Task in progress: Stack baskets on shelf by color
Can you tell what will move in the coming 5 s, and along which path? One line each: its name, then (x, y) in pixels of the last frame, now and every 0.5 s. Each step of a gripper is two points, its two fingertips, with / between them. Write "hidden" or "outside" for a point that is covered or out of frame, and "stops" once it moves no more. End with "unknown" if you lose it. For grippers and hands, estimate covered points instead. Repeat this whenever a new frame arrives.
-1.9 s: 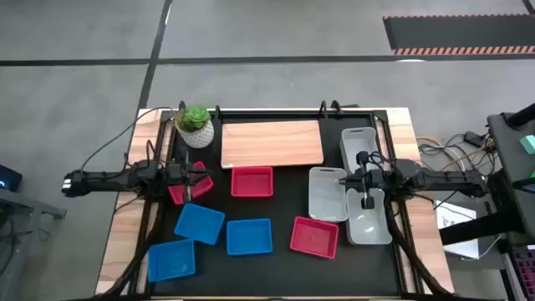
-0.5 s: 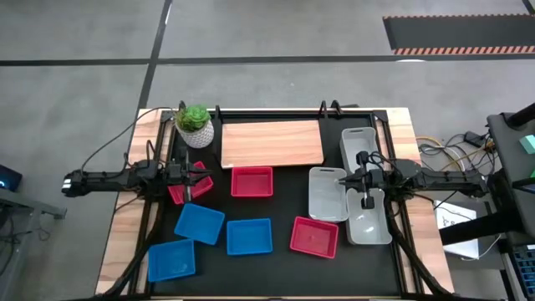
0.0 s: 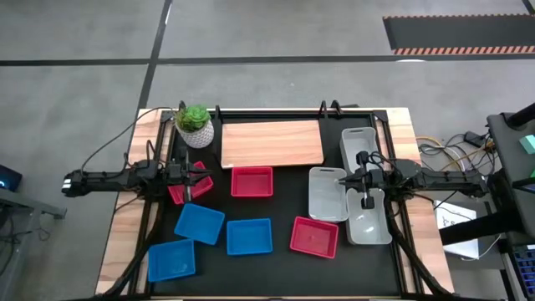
left gripper: (211, 171)/(211, 173) (211, 171)/(211, 173) (211, 171)/(211, 173) (212, 171)/(212, 174) (212, 171)/(212, 173) (198, 161)/(199, 164) (173, 144)/(174, 147) (172, 144)/(174, 147) (176, 149)/(177, 152) stops
right gripper: (339, 180)/(339, 182) (339, 180)/(339, 182) (338, 178)/(338, 181) (339, 175)/(339, 178) (343, 170)/(343, 173) (346, 164)/(346, 167) (345, 158)/(345, 163) (312, 165)/(315, 172) (286, 169)/(287, 179) (273, 172)/(276, 184) (269, 176)/(273, 186)

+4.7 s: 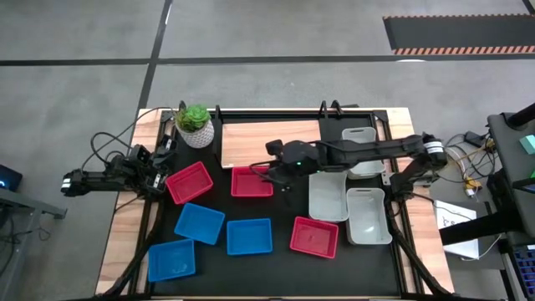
red plastic basket: (252, 181) (252, 181) (252, 181) (252, 173) (253, 159) (254, 147) (257, 142) (260, 137) (261, 134) (258, 136) (251, 138)
right gripper: (269, 174)/(273, 186) (269, 177)/(273, 185) (268, 180)/(273, 184) (267, 177)/(271, 178) (264, 169)/(267, 170) (262, 162)/(265, 163) (264, 157)/(267, 158) (266, 153)/(269, 153) (267, 148)/(270, 149) (266, 141)/(270, 144) (262, 137)/(268, 140)

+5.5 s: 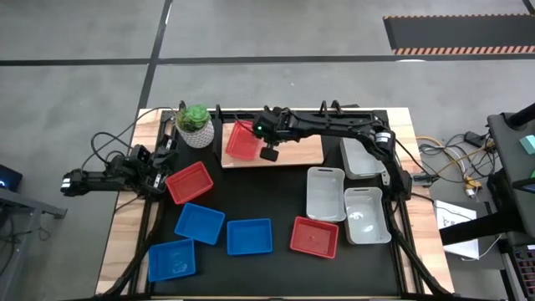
left gripper: (176, 150)/(178, 153) (176, 150)/(178, 153) (176, 150)/(178, 153) (176, 150)/(178, 153) (178, 150)/(180, 153) (178, 150)/(180, 153) (178, 150)/(180, 153) (179, 151)/(180, 153) (184, 152)/(185, 155) (194, 155)/(195, 158) (194, 153)/(195, 156)
right gripper: (253, 137)/(260, 142) (249, 138)/(256, 143) (244, 134)/(252, 139) (249, 133)/(257, 138) (238, 140)/(248, 144) (243, 143)/(250, 146) (247, 144)/(252, 146) (246, 145)/(255, 149) (256, 158)/(263, 167) (273, 169)/(278, 181) (275, 176)/(280, 188)

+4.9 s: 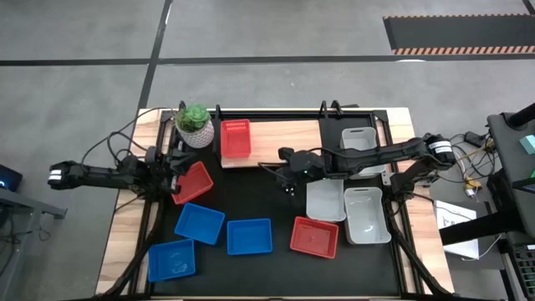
blue plastic basket: (249, 237) (249, 237) (249, 237) (249, 237) (251, 234) (257, 220) (266, 192) (274, 152) (274, 135) (271, 135) (269, 135)
left gripper: (195, 154)/(196, 156) (192, 152)/(193, 155) (189, 150)/(190, 152) (186, 149)/(187, 151) (182, 148)/(184, 150) (177, 146)/(178, 149) (174, 145)/(175, 148) stops
right gripper: (275, 171)/(280, 184) (273, 194)/(281, 205) (268, 218)/(280, 226) (265, 234)/(277, 238) (267, 238)/(273, 240) (270, 229)/(273, 231) (275, 206)/(277, 207) (277, 168)/(279, 168) (274, 152)/(277, 152) (271, 152)/(274, 152) (270, 152)/(275, 152)

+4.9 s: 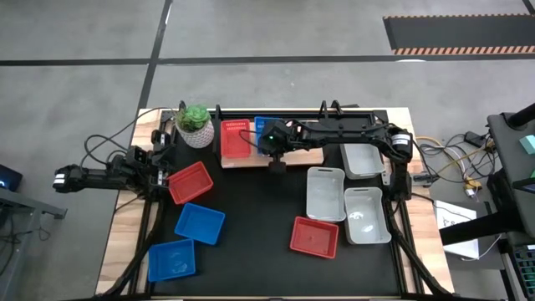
right gripper: (270, 152)/(274, 152) (267, 150)/(278, 153) (271, 144)/(282, 148) (279, 138)/(288, 144) (276, 140)/(283, 145) (280, 140)/(287, 146) (270, 147)/(278, 155) (270, 145)/(278, 152) stops

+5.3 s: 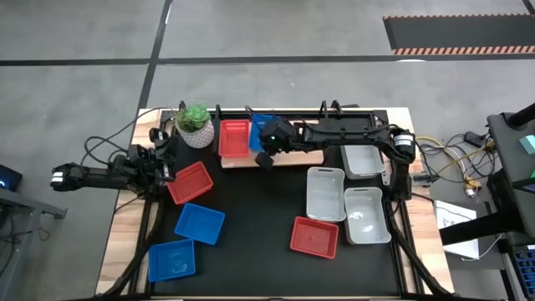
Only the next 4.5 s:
left gripper: (171, 139)/(173, 141) (171, 139)/(173, 141) (171, 139)/(173, 141) (171, 139)/(173, 141) (171, 139)/(173, 141) (171, 139)/(173, 141) (172, 139)/(174, 141) (174, 138)/(176, 141) (183, 139)/(185, 142) (190, 146)/(192, 149)
right gripper: (267, 142)/(277, 148) (266, 147)/(272, 150) (270, 149)/(275, 152) (281, 144)/(286, 148) (282, 135)/(287, 139) (283, 129)/(287, 133) (280, 137)/(285, 142) (279, 147)/(283, 154) (289, 168)/(293, 177) (305, 185)/(307, 196)

